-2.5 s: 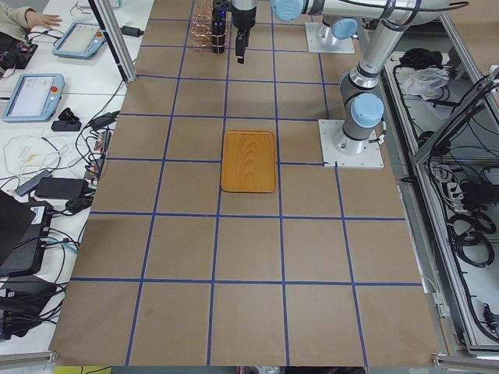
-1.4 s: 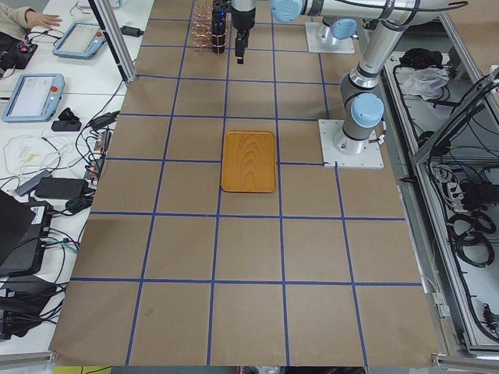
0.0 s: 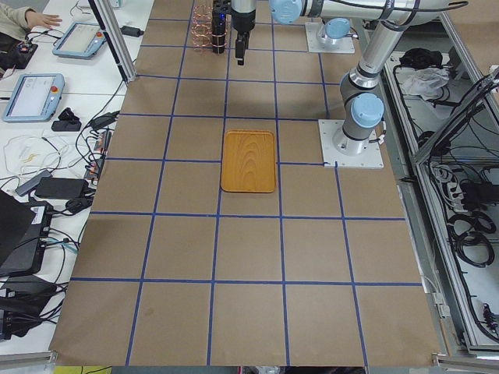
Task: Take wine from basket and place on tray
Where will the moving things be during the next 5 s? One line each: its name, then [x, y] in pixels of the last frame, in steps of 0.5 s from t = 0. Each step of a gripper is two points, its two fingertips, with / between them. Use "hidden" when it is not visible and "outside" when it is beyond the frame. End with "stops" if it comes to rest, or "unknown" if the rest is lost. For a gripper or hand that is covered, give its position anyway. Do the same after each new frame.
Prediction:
robot's left gripper: [241, 65]/[245, 50] [241, 65]/[245, 50] [241, 66]/[245, 50] [242, 67]/[246, 51] [243, 67]/[247, 52] [243, 67]/[247, 52] [242, 68]/[245, 53] [240, 81]/[241, 64] [238, 96]/[241, 78] [239, 98]/[241, 81] [240, 101]/[242, 84]
robot's right gripper: outside [219, 0]/outside [220, 1]/outside [219, 0]/outside outside outside outside [242, 17]/[244, 13] [244, 42]/[246, 38] [239, 55]/[243, 52] [231, 61]/[235, 58]

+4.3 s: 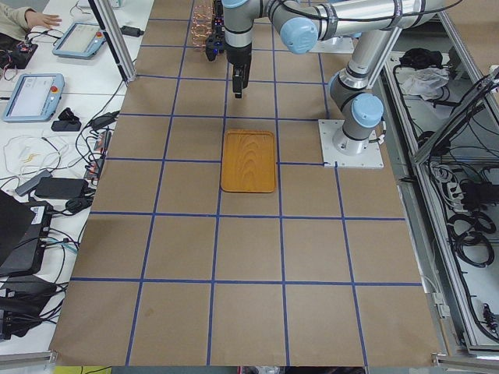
robot's left gripper: [239, 98]/[241, 81] [240, 100]/[242, 83] [240, 102]/[242, 85] [239, 103]/[242, 85] [239, 103]/[242, 86] [239, 103]/[241, 86] [238, 102]/[240, 85] [236, 85]/[238, 68] [238, 66]/[240, 51] [232, 71]/[234, 56] [234, 83]/[236, 68]
robot's right gripper: [240, 53]/[243, 49] [234, 59]/[238, 55] [229, 64]/[233, 61] [233, 68]/[237, 65] [235, 70]/[239, 67] [232, 71]/[242, 62] [230, 57]/[241, 47] [235, 27]/[241, 15] outside outside outside

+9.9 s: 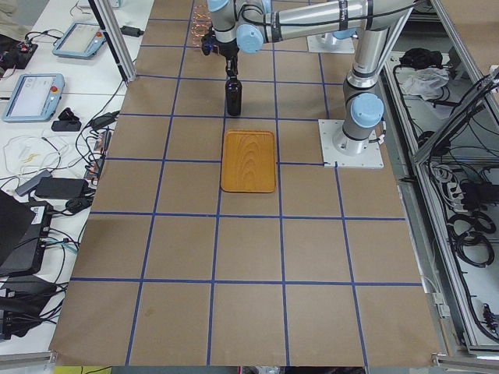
dark wine bottle: [233, 93] [234, 106] [235, 120] [237, 129] [240, 136] [243, 141] [245, 143] stops
robot's left gripper: [235, 80]/[236, 74] [229, 79]/[230, 73] [231, 100]/[234, 94] [240, 123]/[242, 116] [241, 127]/[243, 120] [241, 129]/[243, 122] [242, 130]/[244, 123] [240, 133]/[244, 119] [241, 124]/[245, 105] [245, 97]/[244, 79] [240, 69]/[241, 54]

